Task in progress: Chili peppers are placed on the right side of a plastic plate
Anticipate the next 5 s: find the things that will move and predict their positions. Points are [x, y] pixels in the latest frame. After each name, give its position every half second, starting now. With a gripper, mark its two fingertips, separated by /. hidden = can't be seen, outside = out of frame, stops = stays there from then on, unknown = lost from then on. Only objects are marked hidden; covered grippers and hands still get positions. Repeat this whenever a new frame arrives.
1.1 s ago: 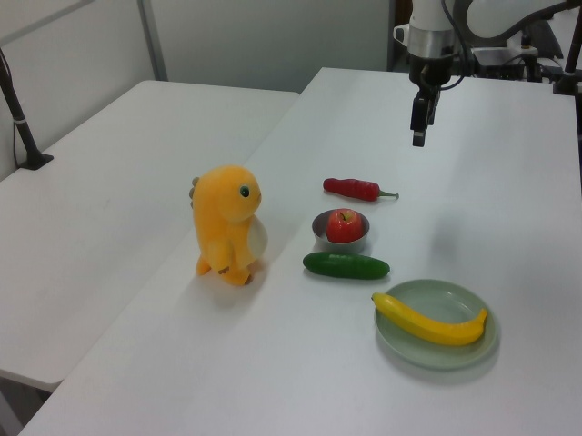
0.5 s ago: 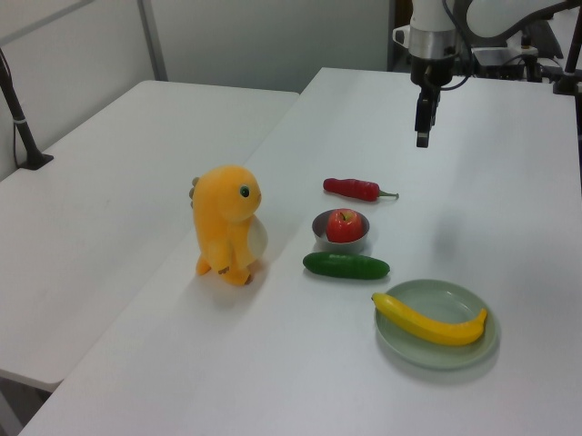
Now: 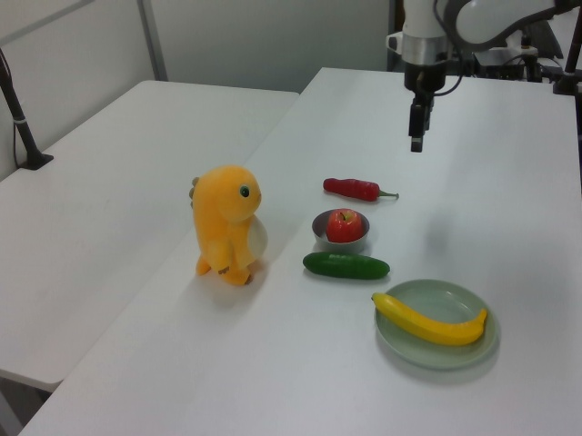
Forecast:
red chili pepper: [355, 189] [355, 189] [355, 189] [356, 187] [353, 175] [358, 155] [390, 168] [429, 205] [451, 252] [450, 269] [449, 276]
gripper: [426, 131]/[419, 151] [392, 140]/[381, 159] [375, 168]/[362, 188] [369, 185]/[359, 200] [364, 183]/[358, 193] [366, 156]/[360, 165] [392, 160]/[386, 170] [439, 206]/[437, 218] [464, 259]/[464, 272] [457, 264]/[456, 281] [447, 238]/[444, 269]

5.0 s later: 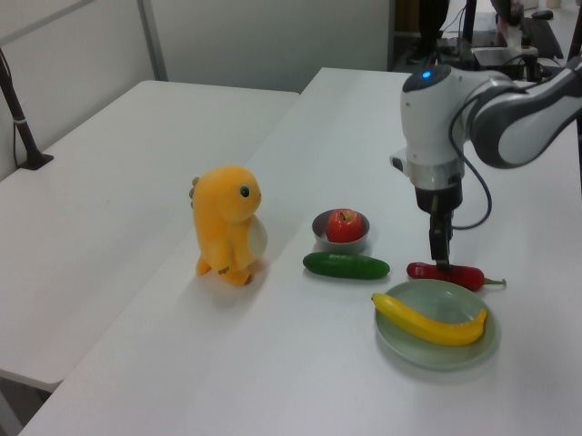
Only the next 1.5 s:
gripper: [447, 240]/[444, 271] [429, 157]/[414, 180] [427, 135]/[411, 155] [423, 134]/[406, 151]

